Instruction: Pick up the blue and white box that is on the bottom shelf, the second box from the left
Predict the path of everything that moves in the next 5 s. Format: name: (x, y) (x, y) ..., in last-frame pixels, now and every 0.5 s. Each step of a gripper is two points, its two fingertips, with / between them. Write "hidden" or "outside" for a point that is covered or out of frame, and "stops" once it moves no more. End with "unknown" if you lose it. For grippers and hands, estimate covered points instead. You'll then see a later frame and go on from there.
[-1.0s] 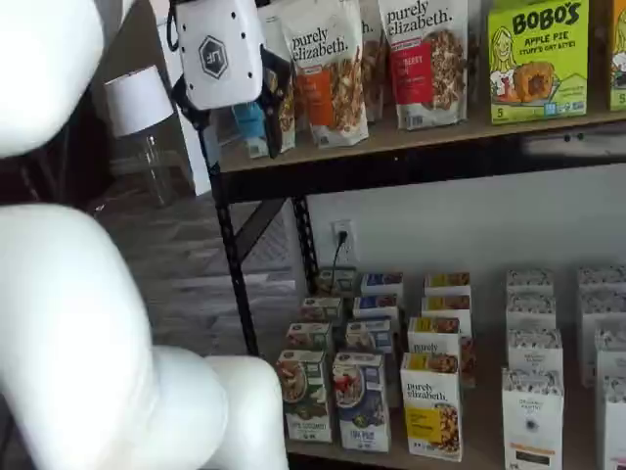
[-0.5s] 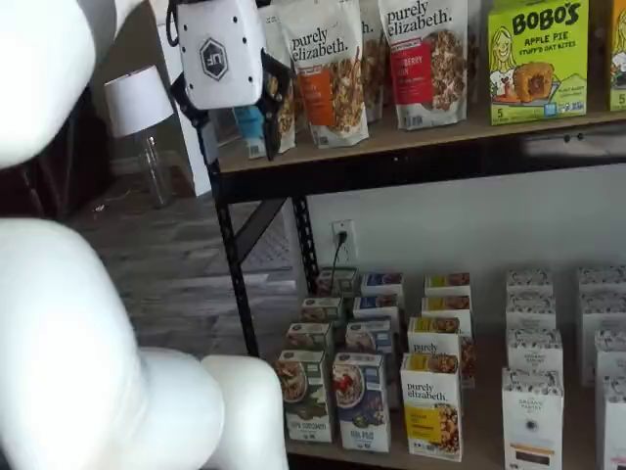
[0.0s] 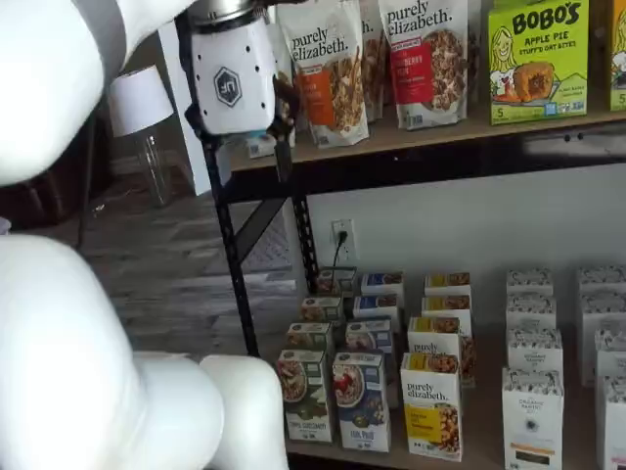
gripper: (227, 176)/(282, 173) (239, 206)/(292, 204) (248, 226)/(298, 225) (259, 245)/(306, 245) (267, 268)/(311, 270) (274, 292)/(316, 294) (277, 307)/(318, 310) (280, 319)/(320, 322) (289, 328)/(328, 330) (295, 330)/(333, 331) (298, 331)/(336, 332)

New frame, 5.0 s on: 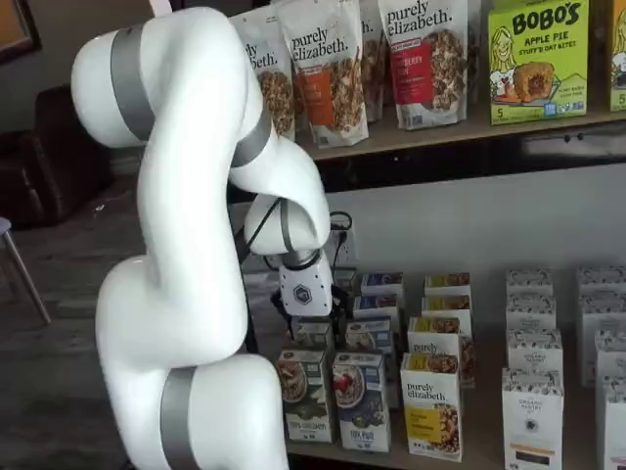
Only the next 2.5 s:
gripper: (298, 331)/(336, 332) (301, 336)/(338, 336) (300, 341)/(337, 343) (308, 351)/(344, 353) (313, 355)/(350, 357) (319, 354)/(354, 355)

